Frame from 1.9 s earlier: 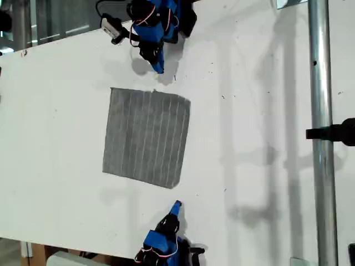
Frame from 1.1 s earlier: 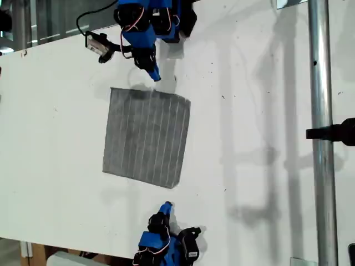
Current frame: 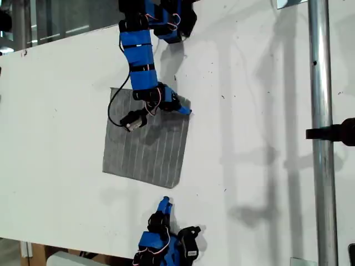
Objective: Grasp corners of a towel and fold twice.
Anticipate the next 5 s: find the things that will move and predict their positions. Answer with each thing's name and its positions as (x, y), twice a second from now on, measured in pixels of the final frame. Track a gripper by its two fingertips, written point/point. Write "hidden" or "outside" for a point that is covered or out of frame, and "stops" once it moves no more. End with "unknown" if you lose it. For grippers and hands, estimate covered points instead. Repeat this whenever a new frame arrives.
gray striped towel: (145, 136) (145, 136) (145, 136) (144, 135) (146, 135) (146, 135) (145, 135) (154, 137) (153, 138) (142, 132) (138, 128)
robot's left gripper: (169, 200)/(171, 204) (170, 200)/(172, 204) (165, 202)/(166, 205) (156, 198)/(156, 198) (159, 187)/(148, 199) (168, 179)/(159, 192) (171, 180)/(169, 183) (171, 178)/(171, 178) (157, 182)/(157, 183) (129, 169)/(129, 169) (125, 163)/(125, 164)
robot's right gripper: (176, 98)/(166, 84) (175, 99)/(170, 93) (174, 103)/(174, 103) (176, 104)/(176, 104) (179, 105)/(179, 105) (179, 106)/(179, 106) (178, 106)/(178, 106) (181, 107)/(181, 107) (170, 104)/(170, 104) (136, 91)/(136, 90) (137, 88)/(137, 88)

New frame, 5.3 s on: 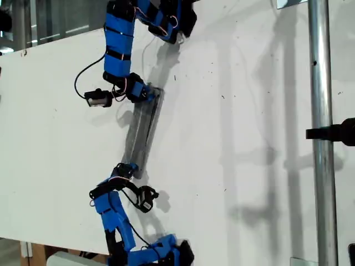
gray striped towel: (142, 130) (144, 132) (144, 134) (144, 134) (144, 134) (144, 134) (145, 132) (152, 119) (152, 125) (148, 137) (147, 137)
robot's left gripper: (135, 166)/(135, 167) (139, 174)/(134, 185) (129, 191)/(123, 209) (162, 194)/(154, 205) (173, 204)/(167, 206) (180, 204)/(174, 205) (183, 205)/(177, 206) (184, 206)/(178, 206) (185, 206)/(179, 207) (185, 206)/(179, 207) (187, 203)/(182, 205)
robot's right gripper: (151, 92)/(151, 92) (155, 88)/(150, 71) (147, 74)/(147, 65) (156, 80)/(159, 64) (161, 86)/(166, 66) (160, 92)/(167, 74) (154, 104)/(157, 93) (161, 76)/(161, 75) (151, 110)/(151, 109) (141, 130)/(142, 118) (121, 130)/(122, 126)

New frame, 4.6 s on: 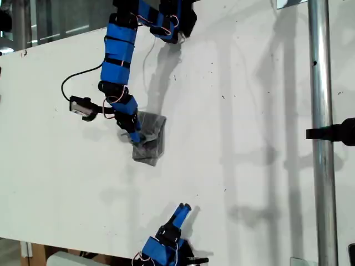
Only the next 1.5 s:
robot's right gripper: (136, 134)/(137, 125) (124, 121)/(125, 119) (159, 78)/(159, 78) (162, 70)/(164, 67)

